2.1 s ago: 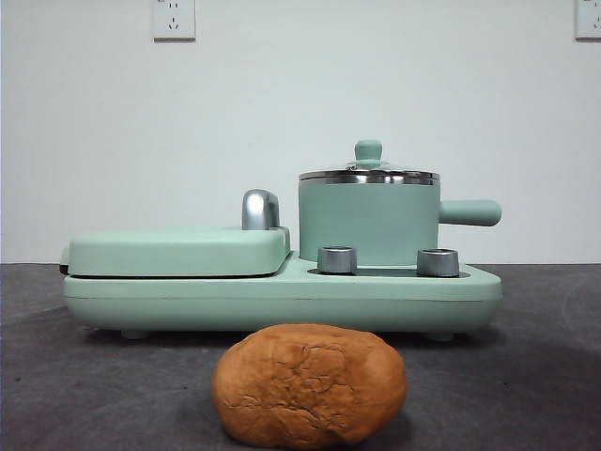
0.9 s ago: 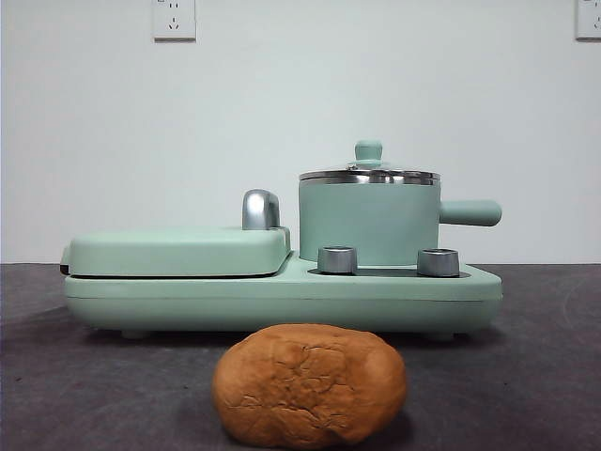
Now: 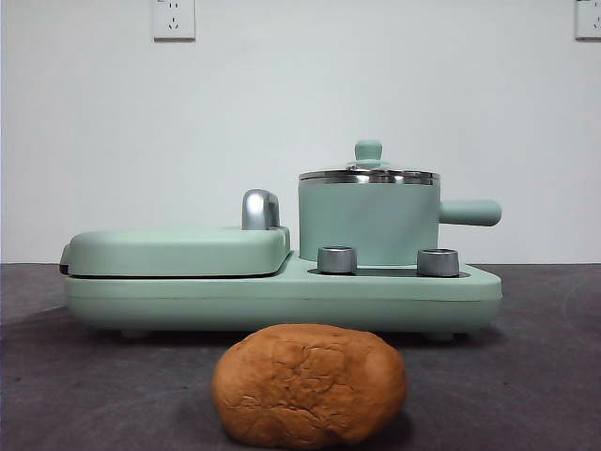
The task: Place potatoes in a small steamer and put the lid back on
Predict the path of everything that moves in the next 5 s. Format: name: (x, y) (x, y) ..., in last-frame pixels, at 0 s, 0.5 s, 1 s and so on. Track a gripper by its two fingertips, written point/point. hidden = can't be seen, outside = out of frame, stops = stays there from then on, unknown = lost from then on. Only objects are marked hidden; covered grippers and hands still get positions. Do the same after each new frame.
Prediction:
left gripper: outside outside outside (289, 73)/(321, 62) (345, 109)/(378, 97) (363, 139)/(396, 129) (359, 155)/(396, 147) (358, 159)/(394, 153) (366, 158)/(389, 155) (366, 157)/(390, 153) (365, 147)/(389, 143)
right gripper: outside (566, 5)/(594, 2) (551, 17)/(582, 18) (545, 33)/(574, 34) (543, 39)/(573, 39) stops

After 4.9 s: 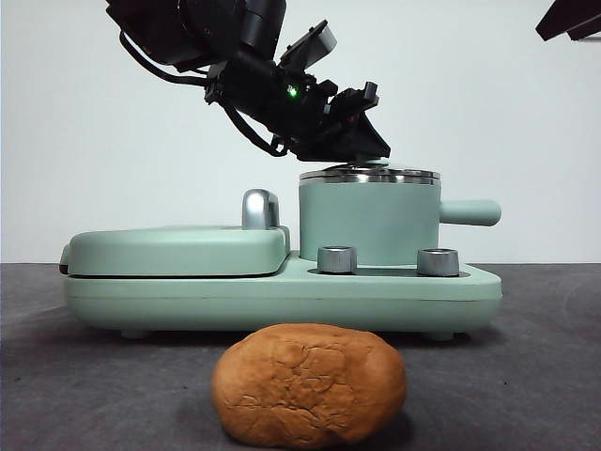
brown potato: (309, 385) (309, 385) (309, 385) (309, 385) (309, 385) (309, 385) (309, 385) (309, 385) (314, 364) (360, 117) (387, 64)
glass lid with green knob: (369, 167) (363, 122) (337, 30) (268, 3) (179, 2) (135, 0) (130, 0) stops
left gripper: (366, 157)/(390, 153) (359, 107)/(384, 102) (335, 6)/(361, 1) outside outside outside outside outside outside outside outside
right gripper: (543, 39)/(573, 39) (543, 39)/(573, 39) (542, 38)/(572, 38) (529, 31)/(557, 35) (504, 19)/(526, 29) (431, 80)/(447, 100) (339, 239)/(362, 236) (310, 396)/(344, 363) (323, 391)/(358, 355) (358, 124)/(394, 110) (377, 66)/(411, 63)

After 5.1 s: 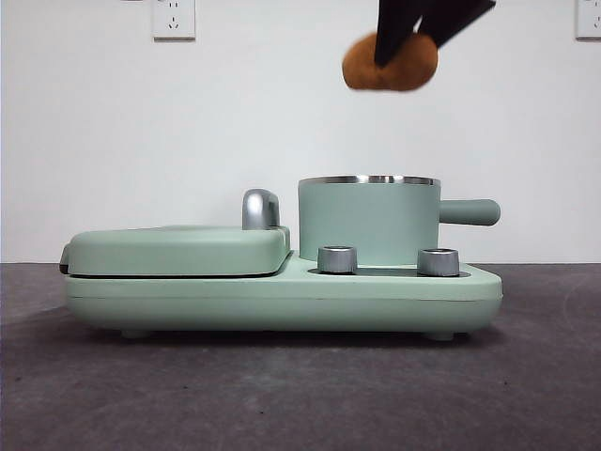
brown potato: (390, 62) (373, 134) (368, 179) hidden hidden hidden hidden hidden hidden hidden hidden
glass lid with green knob: (130, 0) (130, 0) (130, 0) (130, 0) (135, 1) (148, 2) (197, 11) (293, 72) (341, 111) (354, 136) (359, 149)
left gripper: outside outside outside outside outside outside outside (291, 53)/(320, 47) (335, 95)/(361, 89) (350, 123)/(374, 118) (355, 138)/(379, 133)
right gripper: (379, 64)/(412, 62) (363, 138)/(395, 134) (360, 192)/(387, 190) (357, 175)/(388, 175) (351, 125)/(391, 129) outside outside outside outside outside outside

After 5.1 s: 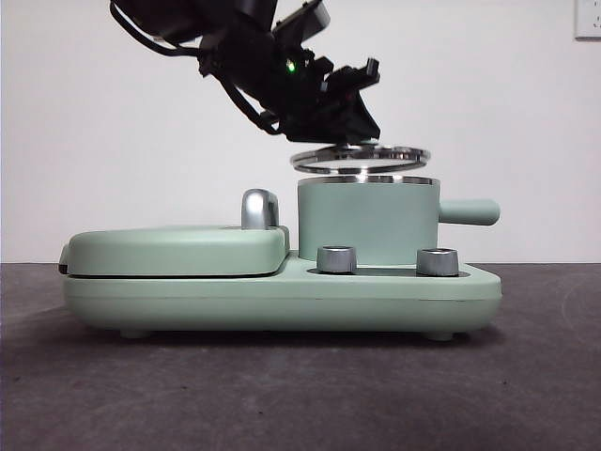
glass lid with green knob: (360, 151) (364, 161) (369, 160) (372, 162) (368, 163) stops
left gripper: (356, 140)/(379, 135) (361, 151)/(384, 146) (366, 151)/(388, 146) (370, 153)/(393, 149) (365, 154)/(388, 150) (365, 154)/(388, 151) (366, 156)/(389, 152) (366, 157)/(390, 153) (361, 159)/(394, 153) (336, 128)/(386, 113) (313, 86)/(367, 62)

